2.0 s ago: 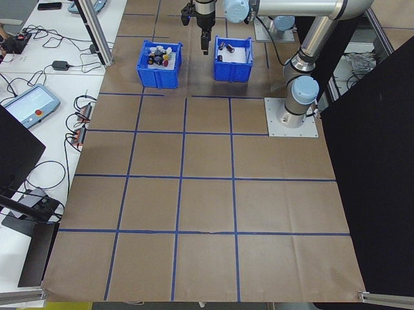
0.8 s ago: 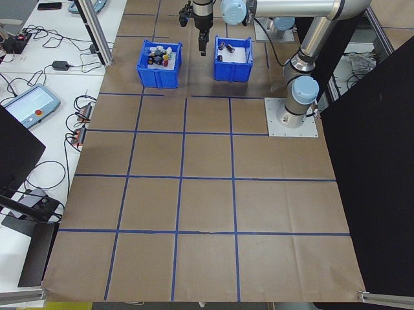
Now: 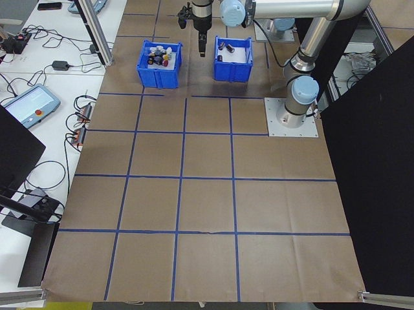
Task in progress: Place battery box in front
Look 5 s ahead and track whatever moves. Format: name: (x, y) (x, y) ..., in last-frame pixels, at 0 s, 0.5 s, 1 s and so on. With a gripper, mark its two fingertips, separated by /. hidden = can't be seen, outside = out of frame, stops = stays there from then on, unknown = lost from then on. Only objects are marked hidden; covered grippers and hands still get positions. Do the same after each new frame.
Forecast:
blue bin with colored buttons: (160, 65) (160, 65) (160, 65) (160, 65) (160, 65) (160, 65) (160, 65) (160, 65) (160, 65) (156, 58) (151, 48)
robot's left gripper: (203, 56)/(204, 43) (204, 57)/(203, 44) (207, 54)/(202, 40) (224, 54)/(212, 44) (247, 52)/(231, 47) (261, 51)/(244, 51) (263, 52)/(246, 52) (262, 52)/(246, 53) (263, 53)/(247, 53) (255, 58)/(244, 58) (250, 56)/(250, 56)
robot's right gripper: outside outside (180, 5)/outside (181, 19)/(166, 15) (182, 40)/(166, 37) (185, 50)/(169, 48) (187, 59)/(172, 58) (185, 63)/(171, 62) (178, 62)/(176, 62) (175, 58)/(175, 58) (168, 42)/(168, 42)

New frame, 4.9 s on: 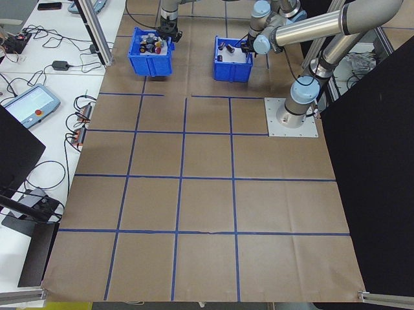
blue bin with colored buttons: (151, 52) (148, 28) (154, 14) (167, 9) (180, 4) (186, 4) (190, 5) (194, 6) (194, 6) (196, 6) (198, 5)
blue bin with batteries: (233, 60) (232, 56) (220, 56) (200, 58) (179, 60) (169, 57) (161, 54) (156, 51) (157, 52) (159, 54) (160, 56)
robot's left gripper: (250, 57)/(250, 57) (249, 52)/(249, 52) (235, 57)/(235, 57) (224, 67)/(224, 67) (199, 61)/(199, 61) (182, 50)/(182, 50) (175, 48)/(175, 48) (172, 47)/(172, 47) (176, 49)/(173, 48) (181, 49)/(171, 48) (180, 51)/(167, 49)
robot's right gripper: (169, 46)/(169, 46) (164, 19)/(164, 19) outside outside outside outside outside stops

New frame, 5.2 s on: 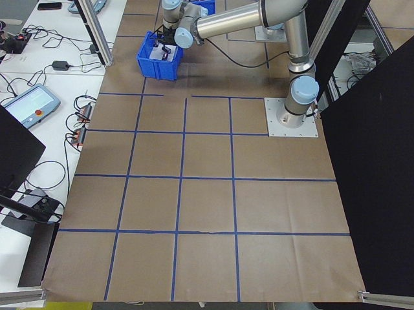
blue bin with colored buttons: (199, 5) (207, 7) (212, 15) (215, 24) (216, 34) (217, 44) (217, 50) (217, 52) stops
robot's left gripper: (178, 48)/(165, 47) (185, 47)/(170, 41) (197, 50)/(186, 40) (208, 57)/(206, 45) (211, 56)/(213, 44) (214, 53)/(216, 40) (217, 54)/(218, 42) (217, 52)/(218, 40) (217, 56)/(218, 44) stops
robot's right gripper: outside (221, 3)/(221, 3) (226, 11)/(226, 11) (230, 20)/(230, 20) (233, 29)/(233, 29) (232, 38)/(232, 38) (232, 45)/(231, 45) (240, 46)/(226, 43) (235, 37)/(221, 33) (226, 17)/(212, 10) outside

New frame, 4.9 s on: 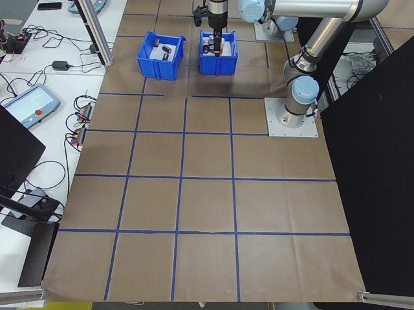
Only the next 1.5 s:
robot's right gripper: (210, 1)/outside outside stops

